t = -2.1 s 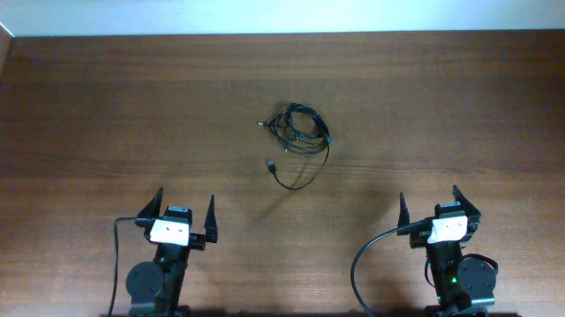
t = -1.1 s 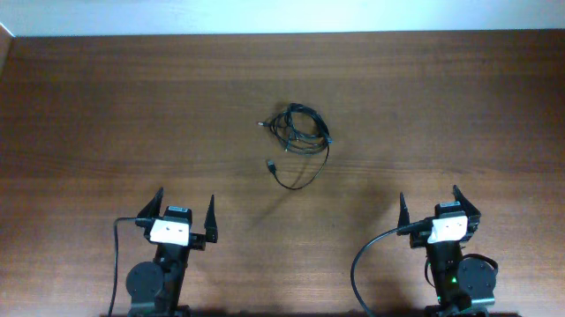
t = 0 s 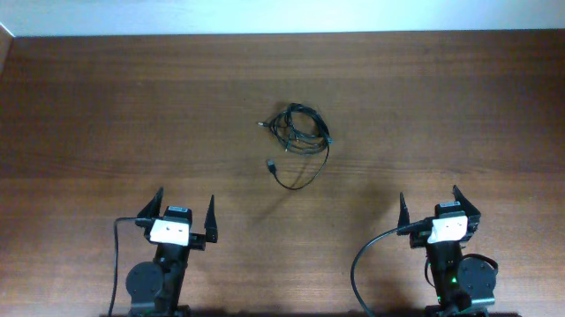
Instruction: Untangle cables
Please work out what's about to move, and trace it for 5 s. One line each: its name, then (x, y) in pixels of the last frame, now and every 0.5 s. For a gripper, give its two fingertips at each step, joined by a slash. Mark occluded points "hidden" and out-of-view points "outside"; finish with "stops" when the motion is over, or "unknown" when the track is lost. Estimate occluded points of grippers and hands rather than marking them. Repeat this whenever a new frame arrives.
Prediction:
robot's left gripper: (163, 190)/(210, 196) (163, 190)/(210, 196) (163, 190)/(210, 196) (163, 190)/(210, 196) (163, 190)/(210, 196) (163, 190)/(210, 196) (163, 190)/(210, 196) (161, 189)/(209, 195) (158, 172)/(209, 183) (183, 133)/(224, 136) (273, 142)/(281, 143)

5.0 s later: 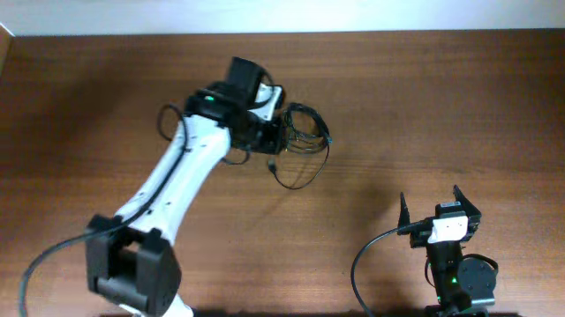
black cable bundle: (300, 137) (300, 137) (297, 141) (280, 156) (264, 166) (264, 166) (264, 166) (264, 166) (266, 164) stops
robot's left gripper: (273, 142)/(281, 143) (290, 131)/(297, 131) (293, 136)/(293, 136) (254, 171)/(254, 171) (247, 132)/(266, 137) (255, 152)/(267, 153) (253, 154)/(264, 154) (254, 156)/(263, 156) (261, 153)/(261, 153) (278, 134)/(278, 134) (280, 136)/(280, 136)

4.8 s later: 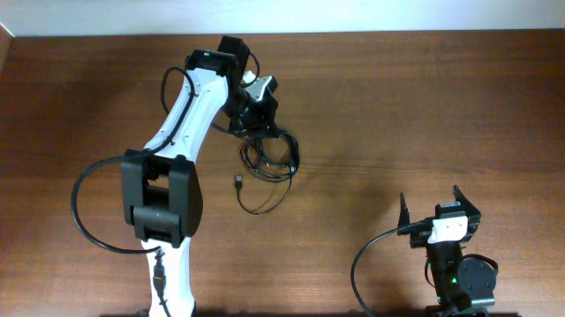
black cable bundle: (268, 163) (268, 163) (268, 163) (268, 163) (269, 163) (270, 163) (275, 165) (286, 169) (298, 173) (303, 175) (304, 176)
robot's left gripper: (279, 135)/(279, 135) (280, 137)/(280, 137) (280, 137)/(280, 137) (256, 138)/(269, 138) (258, 149)/(268, 149) (267, 147)/(276, 148) (243, 145)/(263, 144) (281, 155)/(285, 155) (288, 154)/(288, 154) (294, 160)/(294, 160) (296, 158)/(296, 158)
robot's right gripper: (404, 194)/(453, 188) (404, 194)/(453, 188) (404, 194)/(453, 188) (404, 194)/(453, 188) (400, 194)/(447, 188) (398, 178)/(441, 173) (335, 178)/(347, 177) (332, 174)/(345, 173) (329, 154)/(330, 154) (302, 151)/(313, 152) (306, 158)/(318, 160)

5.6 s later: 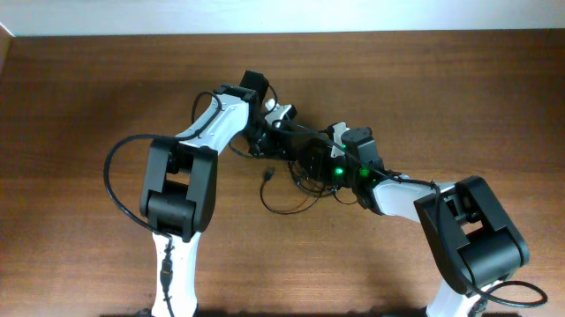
robot's left gripper: (296, 158)/(296, 158) (296, 158)/(296, 158) (297, 158)/(297, 158) (295, 158)/(299, 158) (304, 159)/(310, 158) (308, 159)/(315, 158) (309, 160)/(313, 160) (308, 160)/(308, 160) (313, 160)/(313, 160) stops
robot's right gripper: (302, 160)/(311, 161) (308, 159)/(308, 159) (319, 145)/(319, 145) (325, 159)/(325, 159) (325, 158)/(325, 159) (325, 159)/(325, 159) (325, 159)/(325, 159) (346, 140)/(346, 140) (368, 157)/(375, 165) (328, 159)/(335, 161) (320, 156)/(325, 158)

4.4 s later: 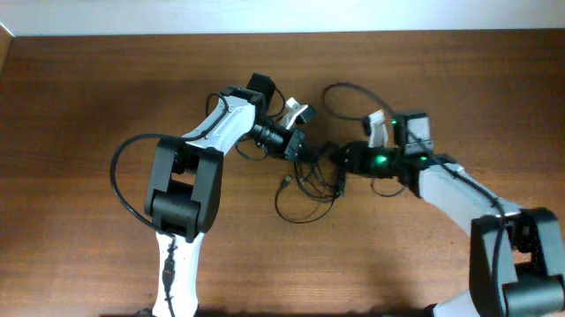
robot's right gripper: (334, 156)/(341, 158) (321, 156)/(327, 158) (318, 156)/(323, 159) (317, 150)/(323, 154) (330, 137)/(330, 137) (389, 147)/(389, 147) (365, 129)/(379, 137) (325, 154)/(332, 159) (325, 150)/(331, 153) (323, 153)/(328, 157) (333, 161)/(337, 164)

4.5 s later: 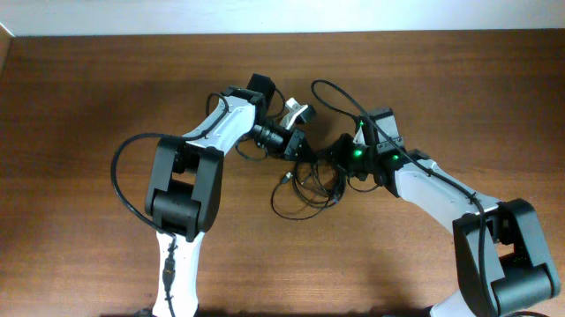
black cable bundle: (317, 180) (316, 181) (314, 182) (313, 182) (313, 182) (335, 167) (356, 164) (348, 161) stops
robot's left gripper: (318, 160)/(318, 160) (318, 160)/(318, 160) (318, 160)/(318, 160) (318, 160)/(318, 160) (320, 159)/(320, 159) (320, 159)/(320, 159) (318, 158)/(318, 158) (278, 154)/(280, 153) (277, 149)/(292, 136) stops
robot's right gripper: (323, 153)/(328, 157) (333, 161)/(337, 164) (328, 163)/(333, 166) (327, 164)/(332, 167) (330, 163)/(331, 163) (368, 144)/(368, 144) (407, 170)/(410, 171) (404, 179)/(421, 186) (423, 162)/(468, 175) (404, 149)/(409, 151) (384, 151)/(398, 154)

